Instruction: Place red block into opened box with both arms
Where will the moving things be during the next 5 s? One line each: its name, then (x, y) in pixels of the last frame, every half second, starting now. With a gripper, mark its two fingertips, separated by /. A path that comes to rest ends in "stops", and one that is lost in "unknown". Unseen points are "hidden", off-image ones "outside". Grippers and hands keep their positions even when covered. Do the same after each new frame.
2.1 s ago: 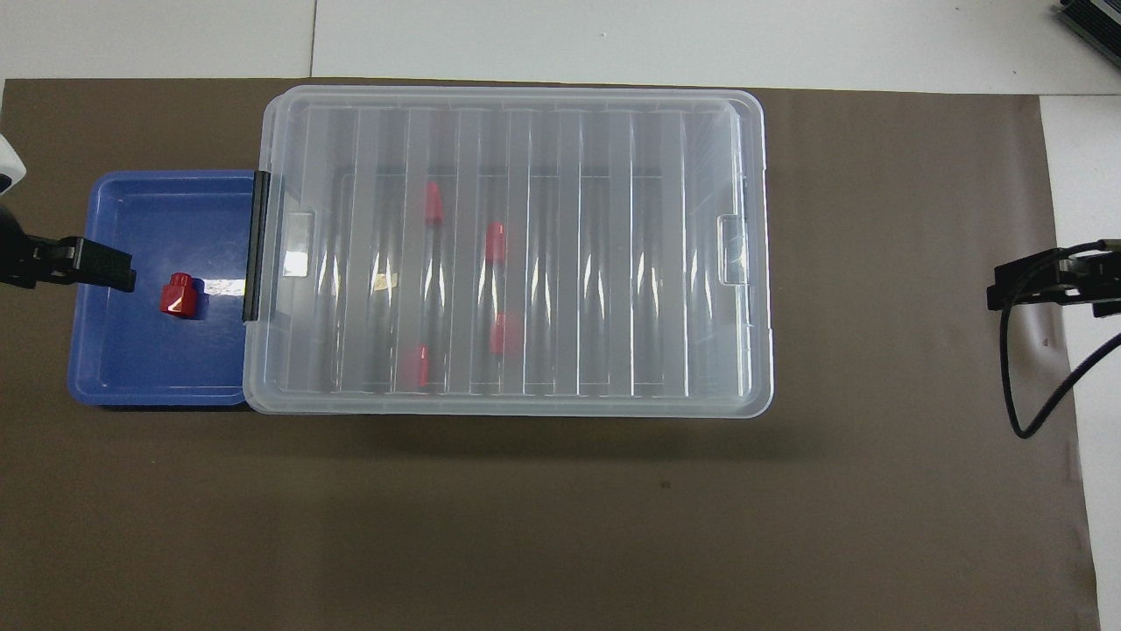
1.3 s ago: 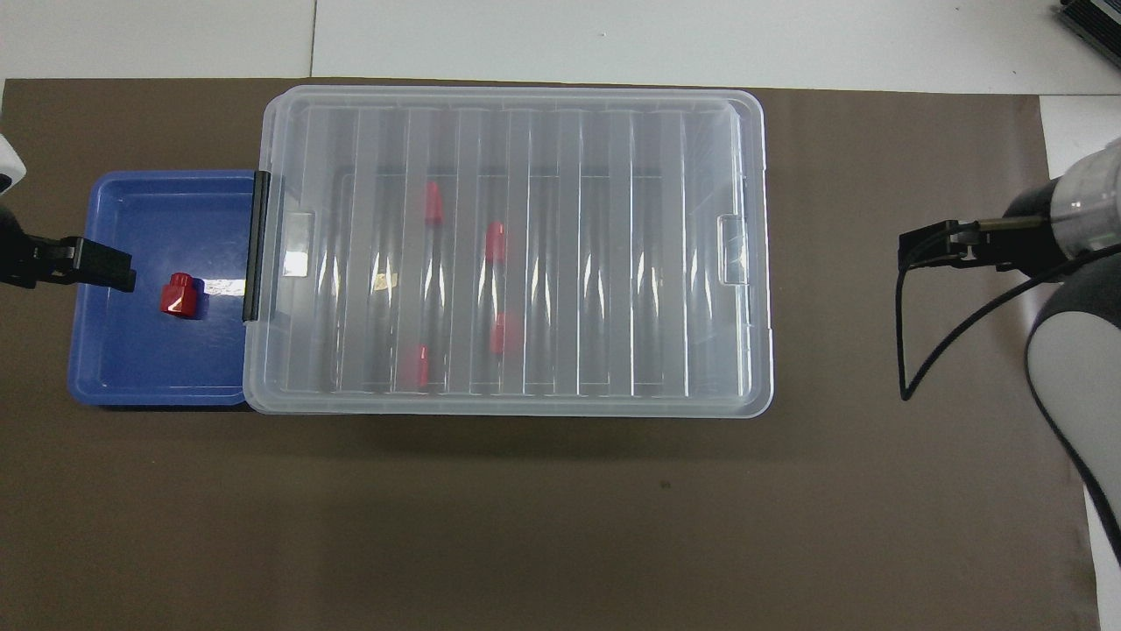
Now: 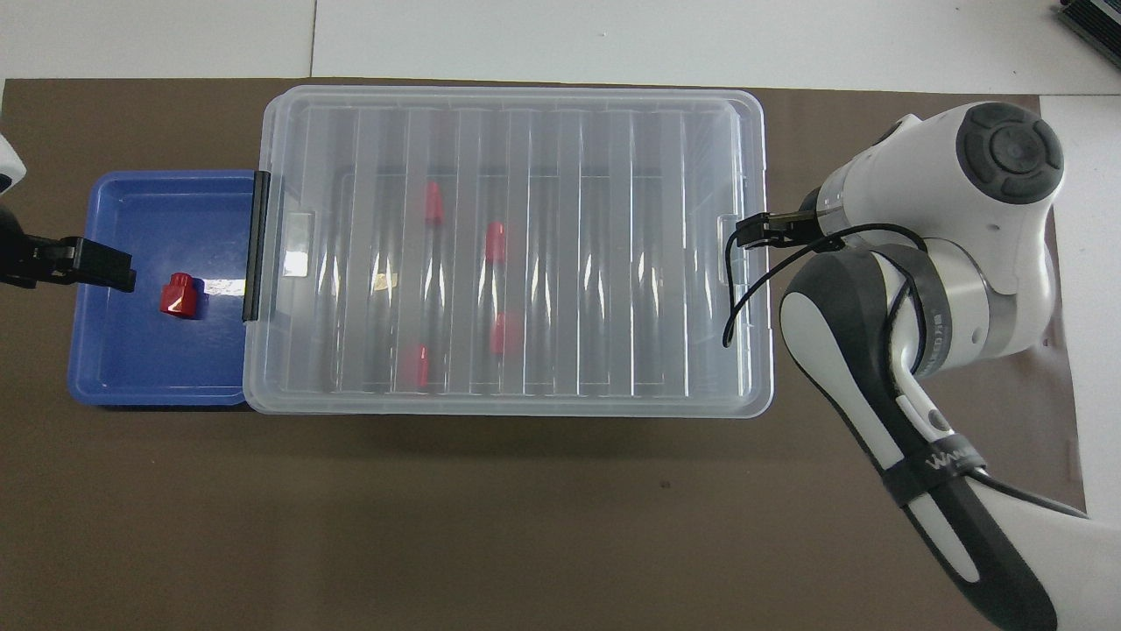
clear ribbed lid: (511, 251) (547, 249) (602, 249) (645, 250) (667, 251) (675, 251) stops
robot's left gripper: (122, 278)/(29, 276) (122, 278)/(29, 276) (122, 278)/(29, 276) (122, 278)/(29, 276) (122, 278)/(29, 276) (121, 278)/(27, 276) (81, 270)/outside (135, 271)/(55, 276) (175, 285)/(105, 290) (196, 295)/(131, 298) (197, 301)/(138, 301)
robot's right gripper: (821, 237)/(751, 239) (852, 233)/(781, 232) (905, 229)/(832, 225) (954, 232)/(879, 229) (980, 230)/(903, 230) (994, 230)/(914, 231) (1003, 220)/(920, 219) (1056, 289)/(964, 276) (1073, 325)/(978, 310) (1083, 326)/(986, 312) (1083, 326)/(986, 311)

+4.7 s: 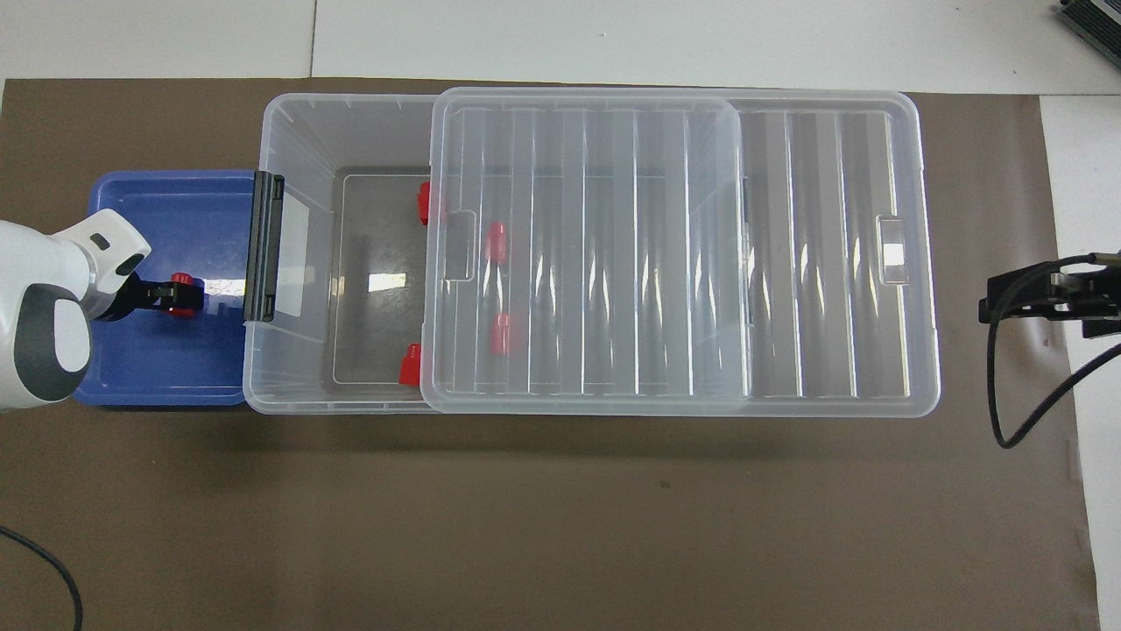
red block: (179, 296) (177, 293) (162, 283) (130, 262) (204, 250) (315, 250) (376, 258) (393, 266) stops
robot's left gripper: (192, 299)/(128, 300) (194, 304)/(149, 304) (177, 294)/(153, 294) (136, 275)/(109, 276) (218, 253)/(188, 259) (338, 250)/(311, 256) (385, 263)/(361, 268) (401, 268)/(379, 273) (404, 272)/(374, 278) (414, 267)/(356, 284) (385, 265)/(319, 285)

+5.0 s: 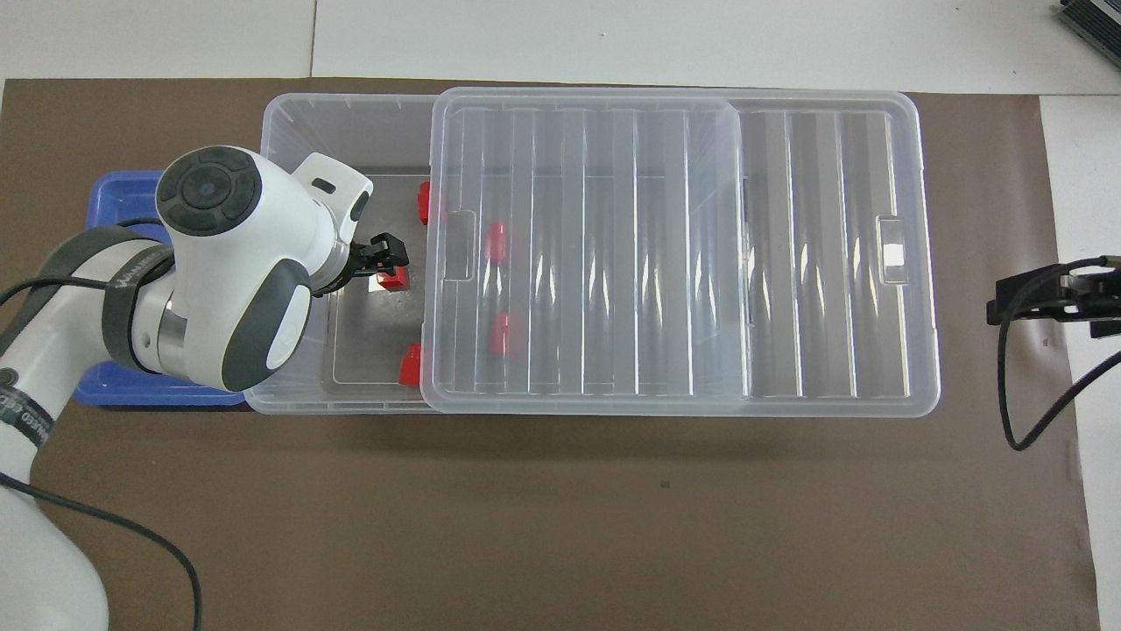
clear ribbed lid: (678, 251) (678, 251) (678, 251) (678, 251) (674, 251) (623, 251) (566, 251) (524, 251) (513, 251) stops
robot's left gripper: (386, 265)/(320, 285) (303, 249)/(221, 277) (158, 241)/(60, 263) (89, 262)/outside (97, 263)/outside (99, 263)/(0, 279) (108, 262)/(12, 279) stops
robot's right gripper: (1091, 326)/(994, 313) (1094, 325)/(999, 314) (1062, 275)/(1036, 274) (978, 225)/(978, 225) (925, 216)/(925, 216) (876, 215)/(875, 215) (814, 221)/(813, 221) (774, 226)/(774, 226) (772, 227)/(772, 227) (864, 211)/(817, 210) (1035, 279)/(943, 263)

